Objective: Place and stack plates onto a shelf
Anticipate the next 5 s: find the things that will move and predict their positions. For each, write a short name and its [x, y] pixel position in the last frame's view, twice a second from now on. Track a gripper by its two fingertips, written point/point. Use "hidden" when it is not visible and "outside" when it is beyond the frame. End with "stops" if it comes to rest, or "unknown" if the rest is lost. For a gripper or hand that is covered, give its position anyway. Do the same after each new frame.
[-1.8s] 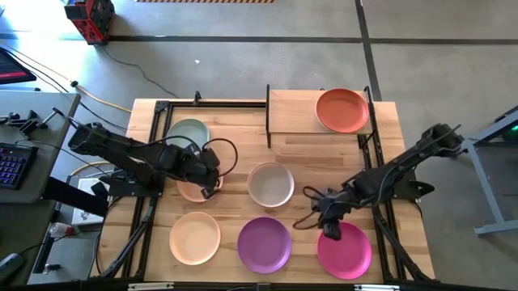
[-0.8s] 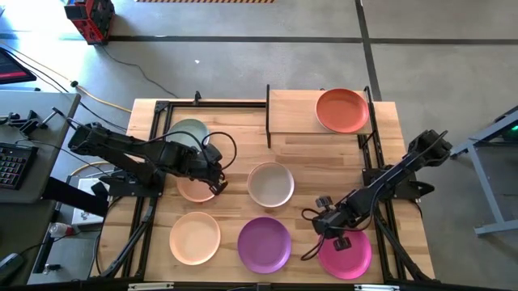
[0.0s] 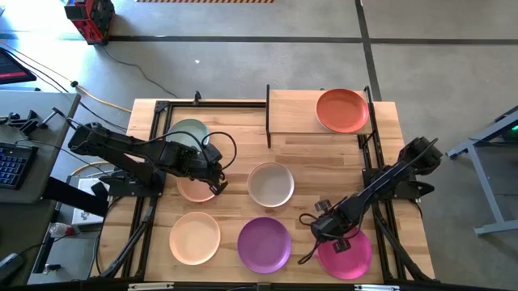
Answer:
pink plate: [344, 251] [341, 259] [326, 242] [312, 225] [300, 190] [313, 140] [333, 115] [342, 110] stops
robot's right gripper: [326, 234]/[324, 229] [327, 233]/[327, 232] [327, 227]/[327, 227] [324, 205]/[324, 205] [319, 177]/[319, 177] [334, 129]/[334, 129] [365, 112]/[365, 112] [369, 109]/[369, 109] stops

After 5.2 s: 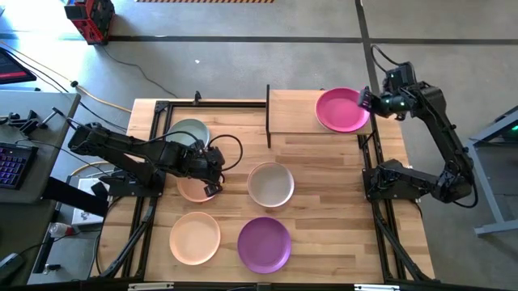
purple plate: [264, 245] [264, 245] [264, 245] [264, 245] [264, 245] [264, 245] [262, 243] [260, 216] [254, 179] [244, 150] [237, 137]
robot's left gripper: [218, 165]/[220, 171] [223, 180]/[225, 184] [239, 193]/[242, 197] [249, 216]/[252, 219] [248, 221]/[250, 224] [246, 225]/[249, 228] [247, 226]/[247, 226] [245, 195]/[245, 195] [235, 157]/[235, 157] [223, 134]/[223, 134] [213, 121]/[213, 121]
robot's right gripper: [363, 108]/[367, 110] [343, 124]/[347, 126] [337, 138]/[340, 138] [334, 146]/[336, 144] [334, 146]/[336, 145] [333, 146]/[336, 144] [333, 143]/[335, 142] [320, 141]/[321, 139] [294, 140]/[294, 136] [273, 136]/[275, 130] [264, 135]/[268, 129]

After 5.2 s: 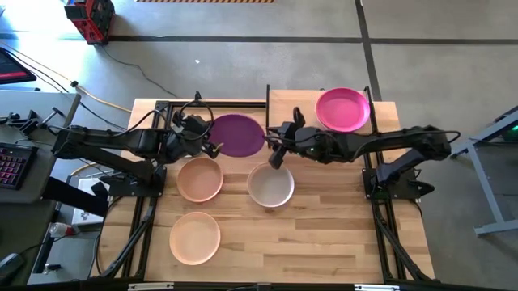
purple plate: [236, 135] [242, 136] [245, 136] [248, 141] [281, 123] [314, 105] [346, 105] [354, 108] [347, 106] stops
robot's left gripper: [214, 122]/[214, 122] [219, 122]/[219, 122] [221, 125]/[222, 126] [226, 130]/[228, 132] [223, 117]/[227, 121] [219, 115]/[222, 120] [219, 118]/[222, 123] stops
robot's right gripper: [263, 135]/[267, 129] [264, 132]/[269, 126] [268, 126]/[268, 126] [270, 127]/[270, 127] [289, 116]/[289, 116] [341, 99]/[342, 99] [379, 105]/[379, 105] [375, 114]/[375, 114] [364, 116]/[364, 116] stops

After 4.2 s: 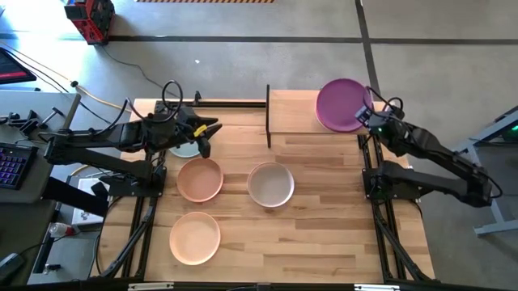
robot's right gripper: [364, 115]/[364, 115] [364, 115]/[364, 115] [363, 112]/[366, 115] [360, 110]/[362, 113] [320, 119]/[323, 121] [312, 111]/[316, 110] [348, 106]/[355, 106] [351, 112]/[358, 111] [353, 119]/[360, 118] [352, 118]/[358, 118] [358, 118]/[364, 118]

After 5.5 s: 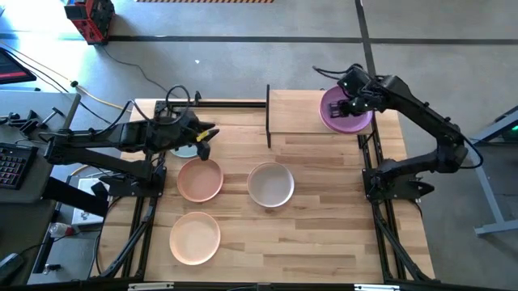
terracotta plate: [200, 179] [200, 179] [200, 179] [200, 180] [201, 180] [202, 181] [219, 170] [248, 145] [252, 137] [256, 128] [259, 125]
robot's left gripper: [216, 125]/[219, 129] [211, 157]/[214, 161] [212, 176]/[216, 179] [217, 190]/[221, 193] [217, 192]/[221, 195] [220, 195]/[220, 195] [225, 190]/[225, 190] [241, 171]/[241, 171] [244, 151]/[244, 151] [243, 146]/[243, 146] [245, 146]/[245, 147]
robot's right gripper: [340, 112]/[346, 111] [319, 123]/[324, 122] [314, 130]/[319, 128] [313, 136]/[318, 133] [312, 141]/[317, 137] [312, 141]/[316, 138] [307, 139]/[310, 135] [296, 132]/[300, 126] [289, 118]/[294, 112] [283, 122]/[287, 117] [284, 118]/[284, 117]

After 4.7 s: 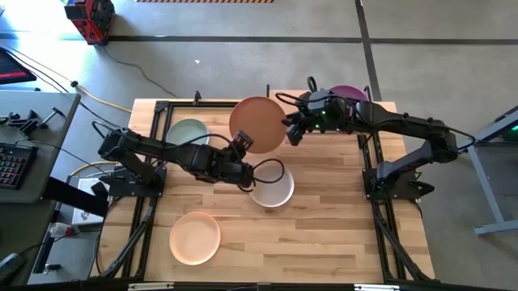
terracotta plate: [258, 124] [260, 125] [261, 126] [262, 126] [262, 125] [263, 125] [266, 124] [277, 107] [286, 102] [290, 105] [292, 105]
robot's left gripper: [244, 146]/[244, 146] [249, 147]/[249, 147] [251, 148]/[251, 149] [254, 150]/[254, 150] [256, 147]/[256, 147] [257, 147]/[256, 149] [257, 147]/[257, 153] [253, 142]/[255, 149] [253, 149]/[256, 156] stops
robot's right gripper: [283, 121]/[286, 118] [284, 117]/[285, 117] [286, 117]/[286, 117] [286, 117]/[286, 116] [285, 118]/[287, 116] [286, 117]/[286, 117] [288, 114]/[288, 114] [298, 99]/[299, 99] [311, 98]/[311, 98] [314, 101]/[314, 101] [314, 101]/[314, 101]

